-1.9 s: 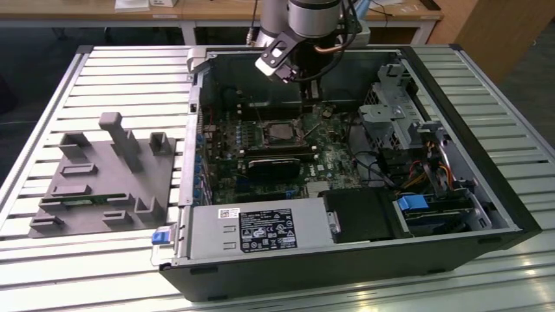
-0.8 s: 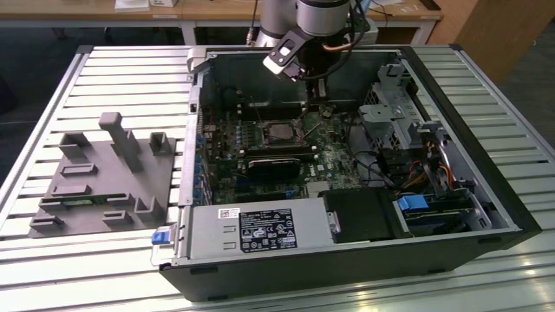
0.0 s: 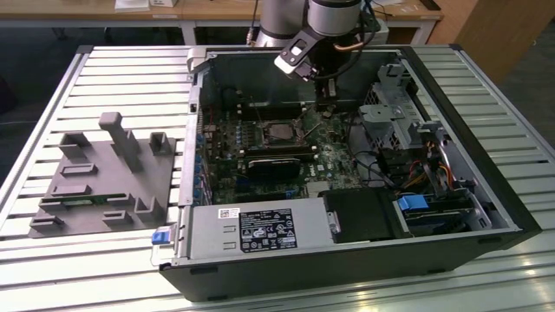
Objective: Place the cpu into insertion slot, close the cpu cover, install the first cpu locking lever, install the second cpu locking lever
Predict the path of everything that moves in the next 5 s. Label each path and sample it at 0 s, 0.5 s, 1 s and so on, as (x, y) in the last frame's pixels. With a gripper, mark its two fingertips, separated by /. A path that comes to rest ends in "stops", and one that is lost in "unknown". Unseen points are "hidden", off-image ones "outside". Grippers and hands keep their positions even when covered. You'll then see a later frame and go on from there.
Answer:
gripper: (318, 115)/(318, 115) (324, 115)/(324, 115) (328, 115)/(327, 115) (327, 117)/(327, 117) (327, 118)/(327, 118) (326, 118)/(326, 118) (323, 119)/(322, 119) (321, 119)/(321, 119) (317, 119)/(317, 119) (311, 119)/(311, 119) (306, 120)/(306, 120)

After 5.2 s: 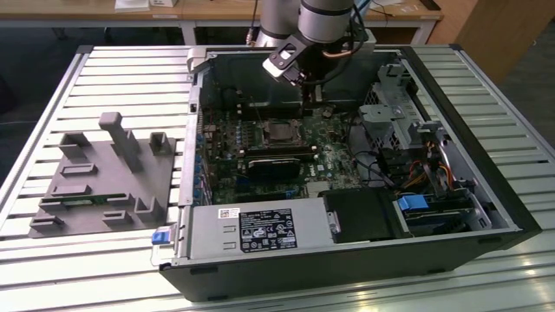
gripper: (305, 120)/(305, 120) (304, 120)/(304, 120) (301, 120)/(301, 120) (297, 122)/(297, 122) (293, 124)/(293, 124) (289, 126)/(289, 126) (285, 128)/(285, 128) stops

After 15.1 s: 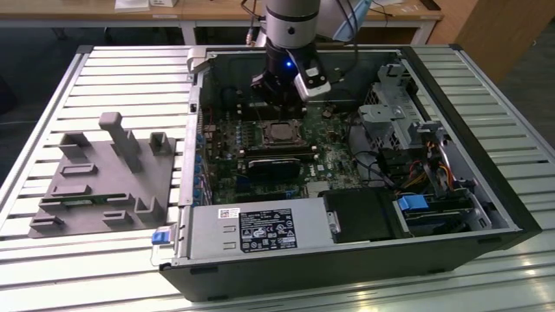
gripper: (283, 123)/(283, 123) (283, 121)/(283, 121) (283, 121)/(283, 121) (276, 122)/(276, 122) (268, 122)/(268, 122) (262, 122)/(262, 122) (257, 122)/(257, 122) (253, 120)/(253, 120) (251, 116)/(251, 116) (249, 113)/(249, 113) (247, 111)/(247, 111)

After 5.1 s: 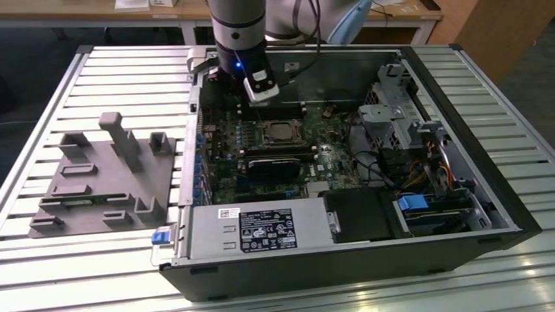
metal cpu locking lever: (258, 114) (258, 114) (259, 114) (259, 114) (263, 114) (267, 114) (271, 114) (274, 114) stops
gripper: (247, 110)/(247, 110) (246, 108)/(246, 108) (246, 106)/(246, 106) (249, 106)/(249, 106) (256, 105)/(256, 105) (264, 105)/(263, 105) (269, 105)/(269, 105) (269, 105)/(269, 105) (272, 105)/(272, 105) (276, 105)/(275, 105) (276, 107)/(276, 107)

